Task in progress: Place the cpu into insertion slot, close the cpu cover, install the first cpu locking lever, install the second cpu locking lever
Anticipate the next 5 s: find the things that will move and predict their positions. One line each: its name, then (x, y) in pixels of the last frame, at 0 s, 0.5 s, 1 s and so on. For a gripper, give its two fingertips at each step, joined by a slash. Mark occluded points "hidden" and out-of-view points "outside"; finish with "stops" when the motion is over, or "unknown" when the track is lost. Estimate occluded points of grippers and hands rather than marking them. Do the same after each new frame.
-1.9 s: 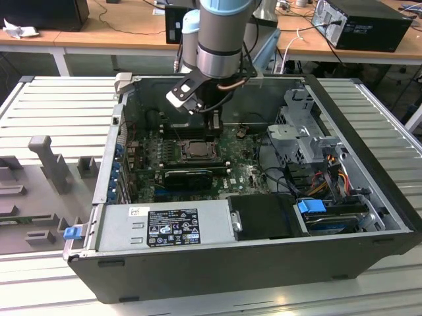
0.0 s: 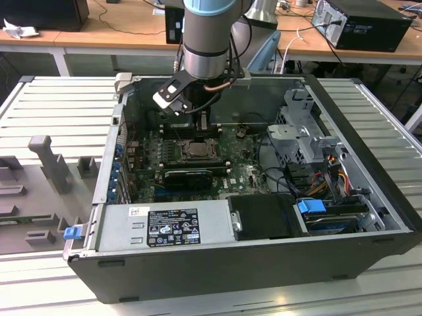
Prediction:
gripper: (198, 143)/(198, 143) (198, 141)/(198, 141) (198, 141)/(198, 141) (198, 140)/(198, 140) (198, 137)/(198, 136) (199, 133)/(199, 132) (199, 131)/(199, 131) (199, 125)/(199, 125) stops

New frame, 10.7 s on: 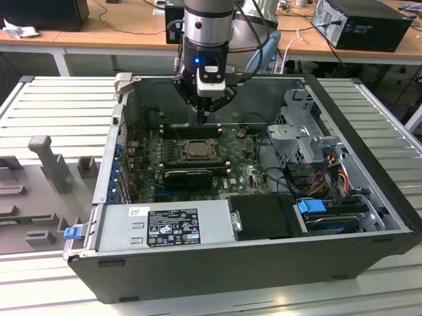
gripper: (202, 124)/(201, 124) (201, 124)/(201, 124) (201, 124)/(201, 124) (201, 124)/(201, 124) (201, 124)/(201, 124) (201, 124)/(201, 124) (201, 124)/(200, 124) (200, 124)/(200, 124) (200, 125)/(200, 125) (190, 125)/(190, 125) (182, 125)/(182, 125)

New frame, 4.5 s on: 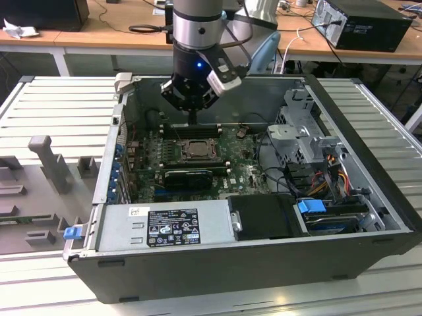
metal cpu locking lever: (175, 130) (175, 130) (175, 130) (175, 130) (175, 130) (175, 130) (175, 130) (175, 130) (176, 130) (180, 129) (185, 130)
gripper: (190, 125)/(190, 125) (182, 125)/(182, 125) (174, 127)/(173, 127) (168, 130)/(168, 130) (164, 133)/(164, 133) (163, 133)/(163, 133) (163, 130)/(163, 130) (165, 128)/(164, 128) (168, 127)/(167, 127) (174, 127)/(173, 127) (182, 128)/(181, 128)

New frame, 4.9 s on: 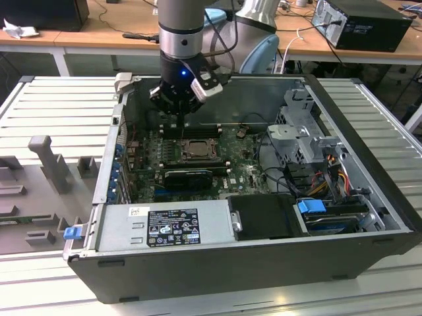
metal cpu locking lever: (183, 129) (191, 132) (195, 134) stops
gripper: (180, 128)/(180, 128) (189, 128)/(188, 128) (190, 126)/(190, 126) (191, 128)/(191, 128) (196, 130)/(196, 130) (197, 130)/(197, 130) (199, 132)/(199, 132) stops

